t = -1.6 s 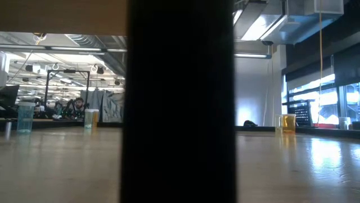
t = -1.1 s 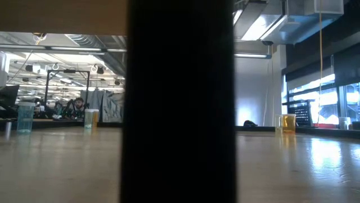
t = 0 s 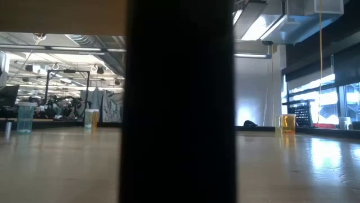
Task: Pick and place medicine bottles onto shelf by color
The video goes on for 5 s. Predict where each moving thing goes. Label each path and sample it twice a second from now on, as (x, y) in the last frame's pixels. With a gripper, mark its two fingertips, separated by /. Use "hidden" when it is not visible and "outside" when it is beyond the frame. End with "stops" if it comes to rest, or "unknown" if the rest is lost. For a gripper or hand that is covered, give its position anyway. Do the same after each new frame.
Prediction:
left gripper: outside (37, 34)/(46, 34) (39, 39)/(48, 38) (43, 40)/(52, 38) (37, 40)/(50, 38) (26, 66)/(41, 66) (19, 94)/(35, 97) (26, 105)/(41, 108) (22, 112)/(37, 115) (23, 113)/(35, 116) (21, 111)/(31, 113)

